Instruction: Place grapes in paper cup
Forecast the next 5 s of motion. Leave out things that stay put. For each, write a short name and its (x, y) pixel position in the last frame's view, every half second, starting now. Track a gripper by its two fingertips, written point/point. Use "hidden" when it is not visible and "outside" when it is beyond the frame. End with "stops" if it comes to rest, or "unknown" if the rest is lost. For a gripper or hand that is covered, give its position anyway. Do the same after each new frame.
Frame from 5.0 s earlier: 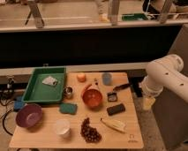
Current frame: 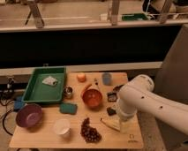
robot's right gripper: (123, 132)/(113, 108) (118, 136)/(106, 112) (110, 139)/(98, 116) (103, 141)/(91, 118) (98, 139)/(87, 119) (92, 129)/(88, 122) (86, 124)/(85, 122) (91, 133)/(85, 120) (95, 143)/(86, 120) (93, 146)/(85, 122) (92, 147)/(86, 124)

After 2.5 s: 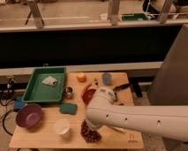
bunch of dark red grapes: (90, 132) (90, 132) (90, 132) (90, 132) (90, 132) (90, 132) (90, 132) (89, 132) (89, 132) (89, 130) (87, 128)
robot's right gripper: (92, 129)/(88, 122) (86, 124)/(85, 122) (91, 133)/(85, 120) (95, 143)/(86, 120) (93, 146)/(85, 122) (92, 147)/(86, 124) (94, 147)/(91, 126) (94, 138)/(92, 130) (94, 135)/(93, 131) (94, 132)/(94, 128) (91, 128)/(90, 123)

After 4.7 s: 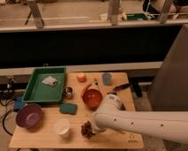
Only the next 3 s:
bunch of dark red grapes: (89, 130) (86, 127) (82, 125) (78, 123) (75, 120) (80, 116) (82, 113)
robot's right gripper: (93, 131)/(92, 126) (91, 127)/(90, 122) (87, 124)/(86, 120) (82, 121)/(80, 116) (78, 119)/(76, 114) (80, 116)/(78, 111) (88, 112)/(86, 107)

